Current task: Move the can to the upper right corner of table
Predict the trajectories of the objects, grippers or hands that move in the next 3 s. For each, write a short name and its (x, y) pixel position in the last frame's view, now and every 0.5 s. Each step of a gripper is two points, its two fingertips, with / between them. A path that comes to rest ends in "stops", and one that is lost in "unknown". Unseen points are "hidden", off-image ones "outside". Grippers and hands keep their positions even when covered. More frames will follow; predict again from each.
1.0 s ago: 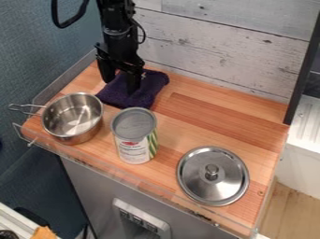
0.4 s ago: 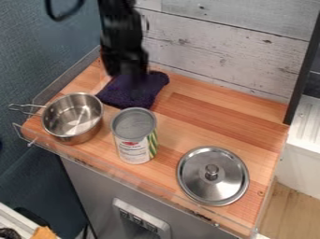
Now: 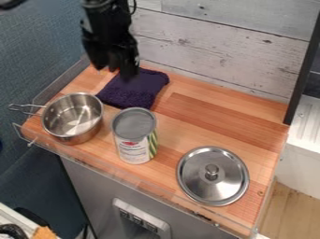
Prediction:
green beans can: (135, 135) (135, 135) (139, 134) (156, 128) (199, 115) (230, 108) (237, 106)
black robot gripper: (101, 67)/(126, 80) (81, 114)/(105, 134) (85, 140)/(108, 159) (126, 143)/(147, 160) (170, 130)/(193, 147) (197, 125)/(223, 142) (186, 111)/(217, 129)

